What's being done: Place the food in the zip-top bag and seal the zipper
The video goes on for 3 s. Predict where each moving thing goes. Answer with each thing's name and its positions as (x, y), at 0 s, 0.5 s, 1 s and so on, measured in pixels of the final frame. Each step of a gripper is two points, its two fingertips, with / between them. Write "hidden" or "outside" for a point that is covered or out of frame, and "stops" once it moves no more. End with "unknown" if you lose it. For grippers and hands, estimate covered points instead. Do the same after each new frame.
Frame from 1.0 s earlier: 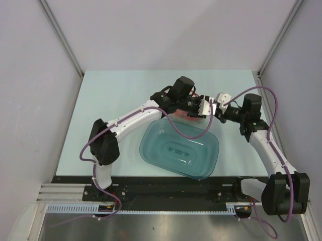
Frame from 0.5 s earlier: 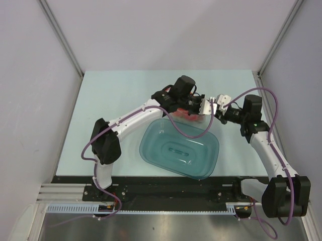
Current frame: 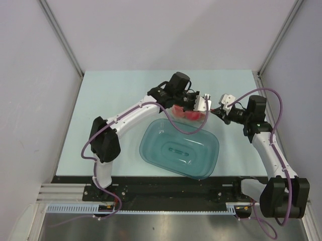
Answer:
clear zip-top bag of toy food with red zipper: (189, 110) (194, 110) (196, 104) (198, 76) (192, 88) (190, 96) (190, 96)
robot's left gripper: (202, 107)/(202, 107) (182, 97)/(182, 97) (167, 87)/(167, 87) (172, 54)/(172, 54) (163, 97)/(163, 97) (158, 95)/(163, 109) (121, 66)/(135, 72)
robot's right gripper: (211, 111)/(211, 111) (218, 108)/(218, 108) (219, 100)/(219, 100) (223, 70)/(223, 70) (209, 96)/(209, 96) (206, 116)/(213, 103) (223, 90)/(238, 85)

